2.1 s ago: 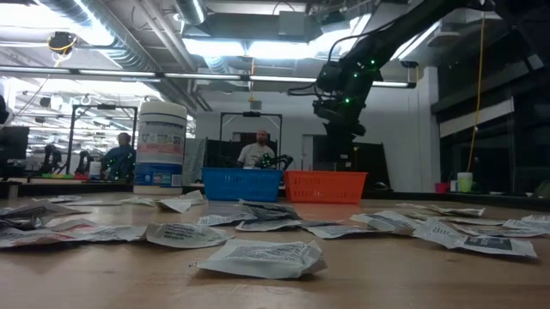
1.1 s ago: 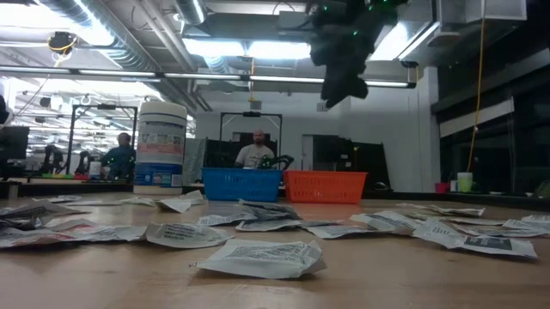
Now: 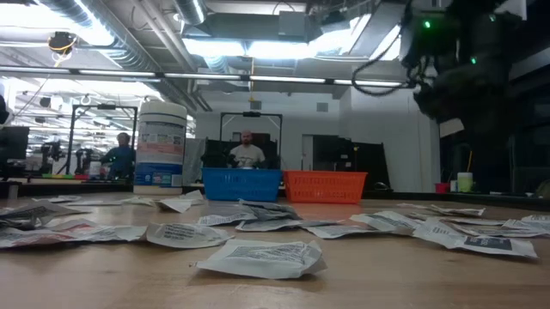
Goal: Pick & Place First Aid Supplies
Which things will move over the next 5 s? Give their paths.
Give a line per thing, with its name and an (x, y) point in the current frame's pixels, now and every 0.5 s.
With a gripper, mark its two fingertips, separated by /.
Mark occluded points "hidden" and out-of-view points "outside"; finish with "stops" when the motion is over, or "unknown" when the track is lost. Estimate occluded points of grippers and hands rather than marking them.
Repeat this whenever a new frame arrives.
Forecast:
white first aid packet: (456, 211) (456, 211) (455, 211) (453, 212) (429, 191) (372, 140) (343, 119) (326, 132) (332, 159) (338, 179) (332, 196)
white first aid packet: (423, 208) (423, 208) (422, 208) (421, 208) (418, 209) (411, 211) stops
robot's right gripper: (475, 166)/(484, 172) (472, 202)/(483, 208) (462, 215)/(473, 221) (471, 220)/(473, 221) (439, 191)/(439, 191) (383, 124)/(383, 124) (351, 106)/(352, 106) (335, 123)/(335, 123) (339, 154)/(340, 154) (339, 161)/(340, 163) (337, 155)/(343, 160)

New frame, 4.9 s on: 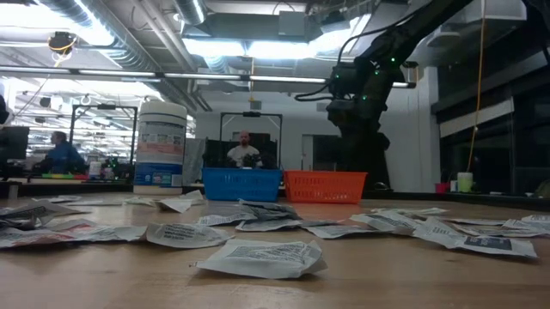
white first aid packet: (543, 220) (543, 220) (543, 220) (543, 220) (543, 220) (543, 219) (542, 216) (543, 214) (526, 208) (500, 204) (494, 209)
robot's right gripper: (337, 159)/(343, 164) (345, 139)/(351, 145) (381, 127)/(386, 134) (461, 141)/(466, 151) outside outside outside outside outside (470, 166)/(472, 169) (461, 151)/(462, 153)

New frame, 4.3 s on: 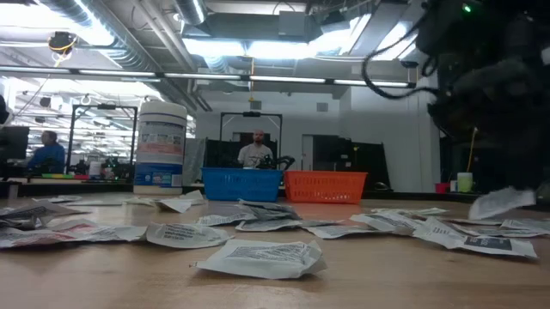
white first aid packet: (502, 203) (496, 207) (490, 212) (485, 216) (486, 216) (453, 192) (412, 163) (355, 126) (319, 87) hidden hidden
robot's right gripper: (510, 184)/(513, 187) (455, 152)/(455, 152) (484, 166)/(488, 173) (501, 197)/(506, 204) (508, 220)/(511, 225) (492, 211)/(492, 212) (411, 166)/(411, 166) (364, 126)/(364, 125) (321, 102)/(321, 103) (315, 18)/(315, 18) (313, 23)/(313, 23)

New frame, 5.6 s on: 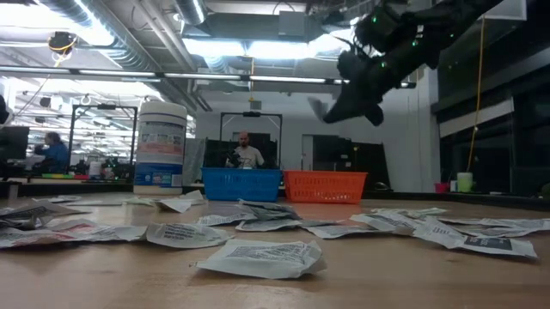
white first aid packet: (319, 109) (325, 142) (325, 160) (325, 178) (325, 193) stops
white first aid packet: (522, 223) (522, 223) (522, 223) (522, 223) (522, 223) (522, 223) (522, 223) (521, 223) (520, 222) (518, 221) (505, 219)
robot's right gripper: (326, 119)/(326, 119) (330, 147)/(330, 147) (334, 143)/(339, 149) (351, 147)/(356, 155) (387, 141)/(385, 149) (464, 149)/(449, 160) (548, 186)/(524, 195) outside/(530, 214) outside/(534, 235) outside/(538, 236) (543, 223)/(531, 224)

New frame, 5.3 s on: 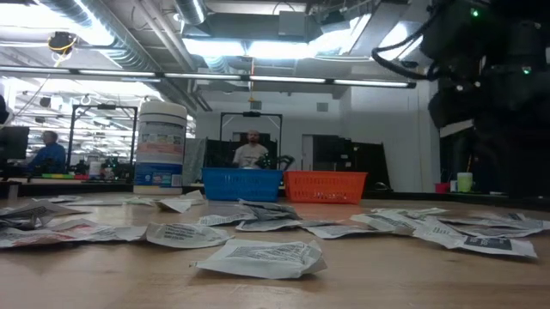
white first aid packet: (493, 218) (493, 218) (493, 218) (491, 217) (488, 214) (473, 189) (416, 138) (371, 125) (351, 142) (331, 160) (328, 175)
robot's right gripper: (513, 199)/(512, 200) (497, 187)/(493, 189) (513, 206)/(498, 209) (515, 231)/(502, 231) (507, 234)/(506, 234) (482, 199)/(482, 199) (408, 135)/(408, 135) (363, 117)/(363, 117) (334, 133)/(334, 133) (333, 162)/(333, 162) (333, 166)/(336, 168)

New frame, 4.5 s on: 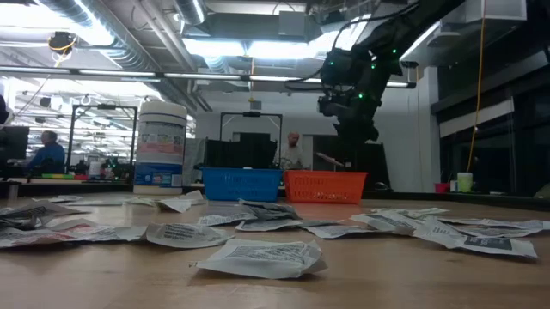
white first aid packet: (331, 160) (328, 175) (325, 191) stops
white first aid packet: (411, 211) (411, 211) (411, 211) (411, 211) (411, 211) (411, 211) (411, 211) (407, 205) (409, 201) (388, 173) (339, 127)
robot's right gripper: (333, 162)/(333, 162) (333, 166)/(336, 168) (330, 146)/(337, 151) (351, 133)/(354, 139) (387, 138)/(382, 145) (429, 173)/(414, 178) (436, 210)/(420, 210) (428, 218)/(421, 219) (426, 218)/(425, 218) (395, 181)/(395, 181) (329, 120)/(329, 120)

